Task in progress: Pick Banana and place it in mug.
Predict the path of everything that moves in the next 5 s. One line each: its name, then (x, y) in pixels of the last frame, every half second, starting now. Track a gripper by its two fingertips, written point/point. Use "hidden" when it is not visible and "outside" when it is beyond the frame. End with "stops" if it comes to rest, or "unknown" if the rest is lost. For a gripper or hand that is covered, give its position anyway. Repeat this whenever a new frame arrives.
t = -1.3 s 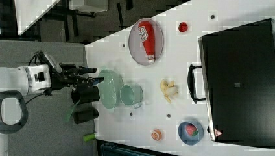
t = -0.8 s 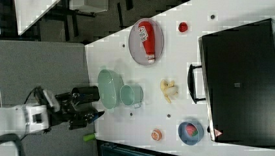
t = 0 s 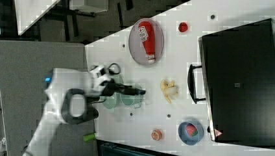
peeled yellow toy banana: (169, 90) (169, 90) (169, 90) (169, 91) (160, 91) (133, 90) (105, 90) (104, 96) (106, 102) (120, 99) (129, 96)
black robot gripper: (145, 92)/(137, 91) (158, 87)/(147, 91) (166, 86)/(155, 91) (169, 88)/(161, 91) (162, 89)/(156, 91) (135, 89)/(130, 91) (107, 90)/(103, 91) (106, 96)/(102, 97) (108, 103)/(104, 104) (120, 103)/(115, 105) (121, 100)/(115, 101)

